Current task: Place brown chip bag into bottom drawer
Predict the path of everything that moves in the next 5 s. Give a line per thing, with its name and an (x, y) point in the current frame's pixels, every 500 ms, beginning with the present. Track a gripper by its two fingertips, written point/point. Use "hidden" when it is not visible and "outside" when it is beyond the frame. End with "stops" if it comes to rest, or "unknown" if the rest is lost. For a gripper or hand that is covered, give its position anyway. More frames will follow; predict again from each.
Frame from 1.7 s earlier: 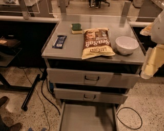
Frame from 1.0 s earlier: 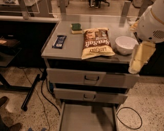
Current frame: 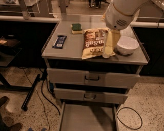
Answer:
brown chip bag: (97, 43) (97, 43) (97, 43) (97, 43) (97, 43) (97, 43) (97, 43) (97, 42) (96, 40) stops
robot gripper: (106, 57)/(102, 19) (102, 54)/(100, 19) (101, 54)/(100, 21) (101, 55)/(99, 25) (100, 56)/(99, 29) (99, 57)/(97, 34) (98, 57)/(97, 35) (97, 52)/(96, 39) (96, 49)/(97, 42) (96, 48)/(97, 43) (96, 48)/(97, 43)

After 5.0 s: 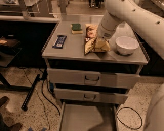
brown chip bag: (96, 39) (96, 42) (95, 45) (96, 48) (96, 50) (96, 54) (94, 70) (92, 84) (93, 93) (95, 105) (95, 114)
robot gripper: (96, 48)/(97, 43) (96, 49)/(96, 44) (95, 51)/(96, 46) (96, 53)/(97, 49) (96, 55)/(98, 50) (97, 58)/(98, 54) (94, 74)/(96, 70) (92, 88)/(93, 84) (93, 97)/(95, 93) (95, 109)/(97, 105) (95, 117)/(97, 113)

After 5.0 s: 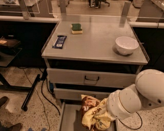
brown chip bag: (95, 114) (90, 118) (84, 122) (86, 122) (90, 121) (91, 122) (92, 122) (89, 122) (88, 121) (87, 120) (86, 120)
robot gripper: (95, 117)/(97, 113) (89, 121)/(91, 117) (84, 124)/(86, 121) (86, 124)/(88, 121) (90, 123)/(92, 120) (91, 124)/(92, 121) (91, 124)/(93, 121) (89, 124)/(91, 121) (88, 123)/(90, 120) (87, 122)/(88, 119) (86, 120)/(87, 118)

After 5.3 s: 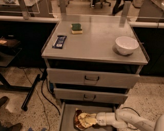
brown chip bag: (85, 119) (80, 119) (78, 119) (81, 119) (84, 118) (85, 119) (89, 120) (92, 120) (91, 121) (89, 121) (83, 124)
robot gripper: (85, 120)/(87, 117) (81, 120)/(82, 117) (80, 119)/(81, 116) (82, 119)/(83, 117) (85, 119)/(86, 116) (87, 119)/(88, 117) (90, 119)/(91, 117) (93, 119)/(94, 117) (93, 119)/(94, 117) (93, 120)/(95, 116) (92, 123)/(99, 115)

